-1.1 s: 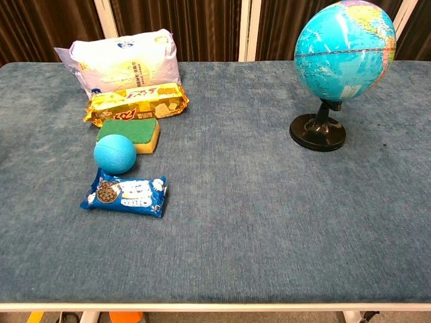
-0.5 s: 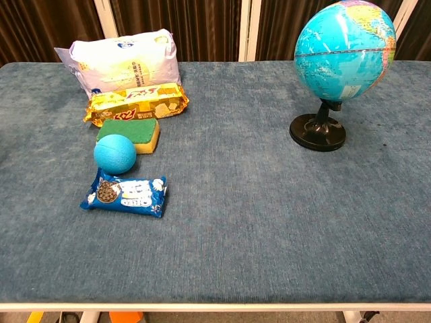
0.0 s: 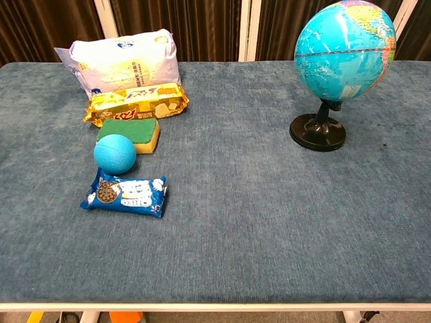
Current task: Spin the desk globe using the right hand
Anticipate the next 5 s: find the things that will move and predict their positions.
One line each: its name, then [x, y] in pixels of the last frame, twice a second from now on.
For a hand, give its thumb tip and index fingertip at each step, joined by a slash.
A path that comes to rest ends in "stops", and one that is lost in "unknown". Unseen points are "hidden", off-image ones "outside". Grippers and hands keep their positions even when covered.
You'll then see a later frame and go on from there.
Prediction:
right robot hand: outside [380, 96]/[352, 11] [393, 99]/[369, 19] outside [396, 82]/[388, 5] [392, 106]/[363, 29] [420, 109]/[395, 42] outside [376, 94]/[348, 8] [384, 102]/[356, 25] outside

